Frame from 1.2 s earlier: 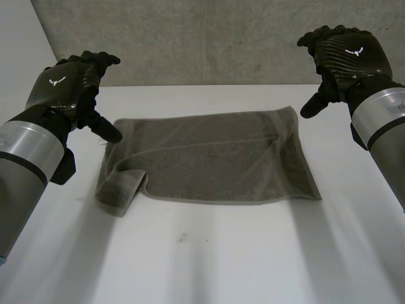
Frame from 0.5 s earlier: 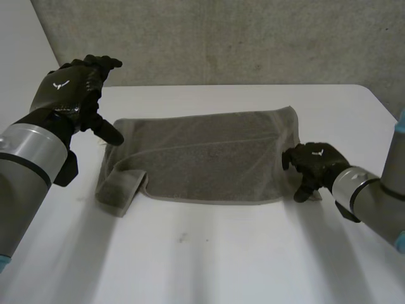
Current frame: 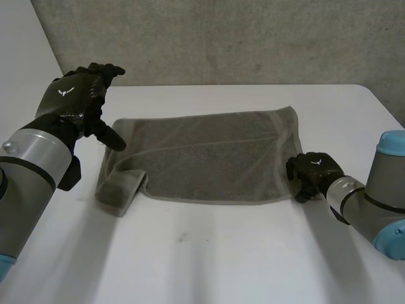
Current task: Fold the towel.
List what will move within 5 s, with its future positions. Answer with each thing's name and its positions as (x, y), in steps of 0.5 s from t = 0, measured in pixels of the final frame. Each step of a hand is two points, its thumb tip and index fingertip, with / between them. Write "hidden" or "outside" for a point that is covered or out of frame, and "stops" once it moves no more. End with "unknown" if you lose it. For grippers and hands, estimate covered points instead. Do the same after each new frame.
grey towel: (208, 159) (203, 156) (202, 156) (204, 158) (206, 156) (211, 154) (217, 153) (223, 180) (228, 180) (226, 172) (224, 172)
left robot hand: (123, 147)/(123, 72) (135, 176)/(141, 116) (144, 193)/(153, 149) (144, 197)/(154, 166) (136, 203)/(147, 179) (118, 198)/(131, 175) (97, 186)/(110, 161) (94, 197)/(113, 173) (122, 168)/(138, 151) (138, 141)/(154, 120) (134, 154)/(154, 114)
right robot hand: (299, 199)/(290, 178) (304, 175)/(298, 160) (318, 161)/(312, 150) (337, 163)/(332, 152) (343, 164)/(338, 153) (347, 168)/(341, 157) (354, 170)/(347, 159) (363, 193)/(352, 182) (345, 168)/(333, 154) (327, 147)/(314, 116) (331, 169)/(317, 133)

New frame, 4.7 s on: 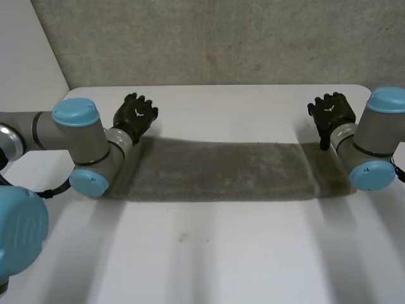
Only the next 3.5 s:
grey towel: (224, 172) (224, 172) (237, 173) (278, 179) (236, 178) (230, 180) (225, 182) (212, 186)
left robot hand: (138, 139)/(156, 111) (132, 165)/(152, 116) (129, 180)/(149, 120) (125, 178)/(146, 115) (125, 178)/(145, 115) (142, 185)/(161, 125) (158, 193)/(176, 136) (160, 173)/(174, 110)
right robot hand: (325, 148)/(310, 109) (335, 183)/(322, 149) (342, 189)/(333, 177) outside (187, 182)/(177, 167) (235, 174)/(223, 157) (283, 167)/(269, 147) (247, 175)/(230, 131)

